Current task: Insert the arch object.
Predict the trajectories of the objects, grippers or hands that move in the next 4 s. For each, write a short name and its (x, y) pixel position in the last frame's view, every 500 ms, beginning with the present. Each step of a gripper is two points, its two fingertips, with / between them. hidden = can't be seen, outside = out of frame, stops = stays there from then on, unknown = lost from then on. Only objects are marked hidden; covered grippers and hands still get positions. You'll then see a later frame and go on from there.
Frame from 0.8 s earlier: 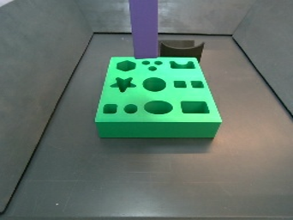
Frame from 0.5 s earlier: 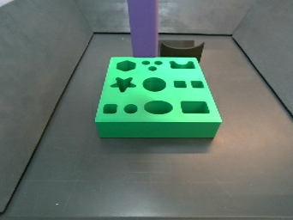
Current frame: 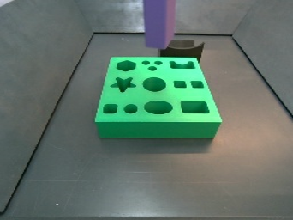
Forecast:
purple arch peg: (159, 11) (177, 8) (180, 14) (183, 20) (186, 25) (187, 29) (188, 33) (190, 40) (187, 51)
robot gripper: outside outside outside outside (192, 13)/(187, 9) (191, 19)/(187, 14) (190, 25)/(188, 19) (193, 30)/(190, 25) (189, 45)/(186, 39)

